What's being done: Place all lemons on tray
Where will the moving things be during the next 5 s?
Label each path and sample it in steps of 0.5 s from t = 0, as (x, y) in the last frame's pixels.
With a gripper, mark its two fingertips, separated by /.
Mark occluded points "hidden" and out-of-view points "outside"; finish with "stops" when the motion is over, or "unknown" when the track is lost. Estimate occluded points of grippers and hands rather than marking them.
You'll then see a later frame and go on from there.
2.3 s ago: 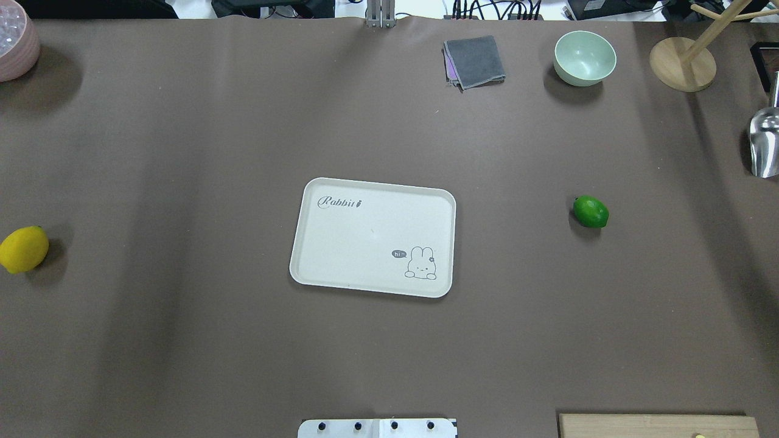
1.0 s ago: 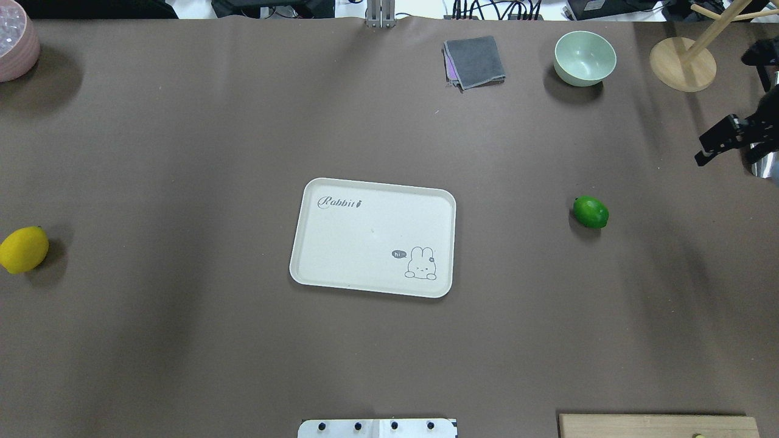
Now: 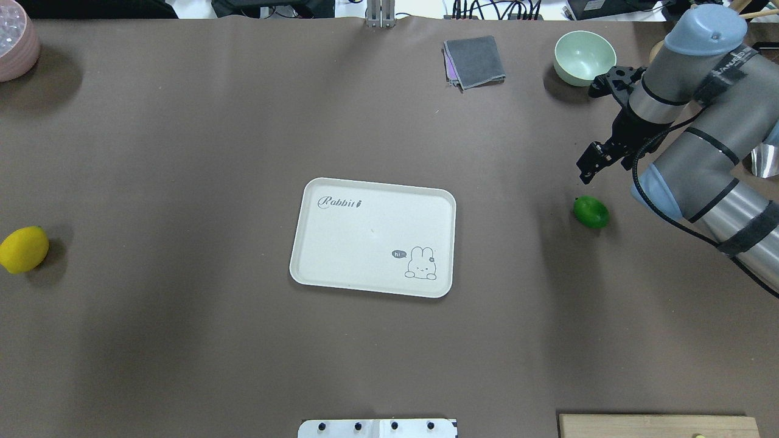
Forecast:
yellow lemon: (23, 249) (23, 249) (23, 249) (23, 249) (23, 249) (22, 250) (23, 251) (31, 248) (50, 224) (82, 171) (138, 128)
green lemon: (590, 212) (592, 211) (595, 211) (597, 210) (597, 204) (551, 187) (490, 186) (436, 217) (425, 232) stops
robot's left gripper: outside outside outside/(4, 219) outside/(26, 213) outside/(40, 218) (7, 230)/(52, 228) (10, 243)/(45, 242) (22, 241)/(54, 240) (39, 224)/(72, 224) (68, 157)/(105, 159) (124, 121)/(163, 119)
robot's right gripper: (585, 180)/(623, 167) (572, 203)/(608, 189) (578, 211)/(610, 197) (585, 210)/(604, 201) (586, 207)/(605, 198) (553, 182)/(571, 173) (470, 184)/(486, 172) (425, 219)/(439, 204) (422, 220)/(444, 197) (456, 178)/(482, 155) (521, 177)/(548, 157)

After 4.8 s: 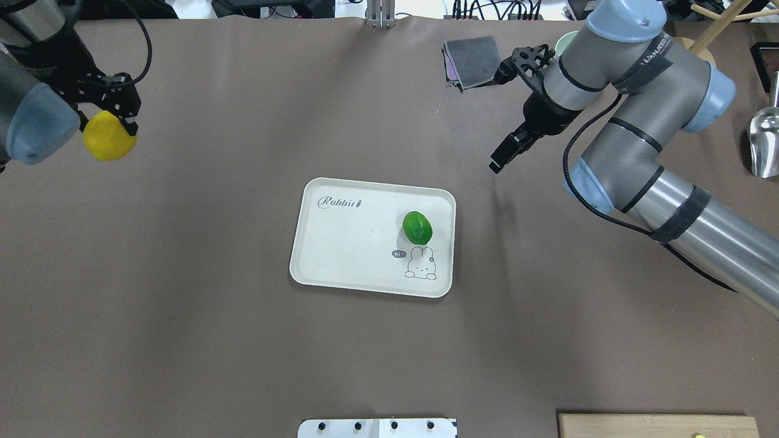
yellow lemon: (110, 135) (194, 138) (282, 170) (332, 203) (340, 224) (332, 226) stops
robot's left gripper: (97, 130)/(137, 130) (184, 140)/(223, 136) (273, 168)/(309, 162) (320, 204)/(353, 197) (324, 220)/(355, 213) (314, 222)/(347, 215) (297, 201)/(342, 192) (212, 163)/(262, 157) (86, 153)/(137, 153) outside/(9, 149) outside
robot's right gripper: (495, 169)/(522, 148) (568, 185)/(596, 165) (656, 172)/(691, 157) (754, 150)/outside outside outside stops

